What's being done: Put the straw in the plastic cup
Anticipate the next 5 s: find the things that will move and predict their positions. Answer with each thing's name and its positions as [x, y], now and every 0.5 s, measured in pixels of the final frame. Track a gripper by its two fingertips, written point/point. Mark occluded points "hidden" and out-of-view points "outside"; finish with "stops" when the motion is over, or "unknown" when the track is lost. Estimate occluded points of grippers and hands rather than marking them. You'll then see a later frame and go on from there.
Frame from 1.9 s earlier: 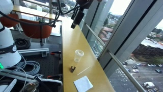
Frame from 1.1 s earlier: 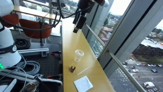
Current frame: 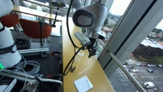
white straw: [84, 71] [84, 71] [84, 71] [84, 71] [84, 71] [84, 71] [84, 71] [84, 72] [82, 65] [79, 49] [76, 42]
gripper: [89, 57]/[83, 50] [90, 58]/[84, 51] [92, 64]/[86, 58] [92, 70]/[86, 64] [91, 72]/[84, 67] [90, 72]/[84, 67] [89, 72]/[86, 70] [88, 71]/[88, 71] [85, 67]/[85, 67] [82, 52]/[82, 52] [77, 42]/[77, 42]

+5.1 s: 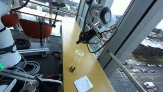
white straw: [75, 41] [76, 46] [77, 47] [78, 48] [78, 50] [78, 51] [78, 51] [78, 52] [78, 54] stops
gripper: [77, 44]/[77, 44] [76, 47]/[76, 47] [77, 48]/[77, 48] [79, 48]/[79, 48] [78, 51]/[78, 51] [78, 52]/[78, 52] [79, 52]/[79, 52] [78, 53]/[78, 53] [81, 54]/[79, 50] [85, 50]/[82, 43] [93, 52]/[86, 46]

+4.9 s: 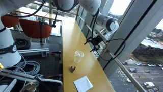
gripper: [90, 52]/[85, 45] [96, 54]/[88, 48] [90, 55]/[83, 51] [89, 54]/[81, 51] [87, 54]/[81, 52] [82, 52]/[77, 52] [79, 53]/[75, 55] [79, 54]/[75, 57] [78, 53]/[74, 56] [78, 53]/[74, 56] [78, 54]/[74, 57]

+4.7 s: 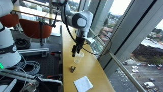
white straw: [78, 55] [78, 55] [78, 55] [79, 55] [80, 53] [82, 52] stops
clear plastic cup with lid: [78, 57] [78, 57] [78, 57] [79, 57] [80, 55] [81, 54] stops
gripper: [78, 53]/[74, 57] [78, 54]/[74, 57] [79, 53]/[76, 57] [80, 53]/[76, 56] [82, 51]/[78, 55] [85, 47]/[82, 51] [89, 45]/[86, 48] [90, 46]/[86, 49] [89, 50]/[86, 53] [87, 49]/[84, 52] [85, 48]/[82, 50]

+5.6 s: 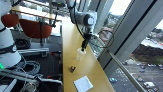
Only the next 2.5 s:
gripper: [85, 48]/[83, 51] [85, 50]/[83, 53] [84, 49]/[81, 51] [83, 48]/[81, 51] [85, 45]/[83, 48] [88, 44]/[85, 46]

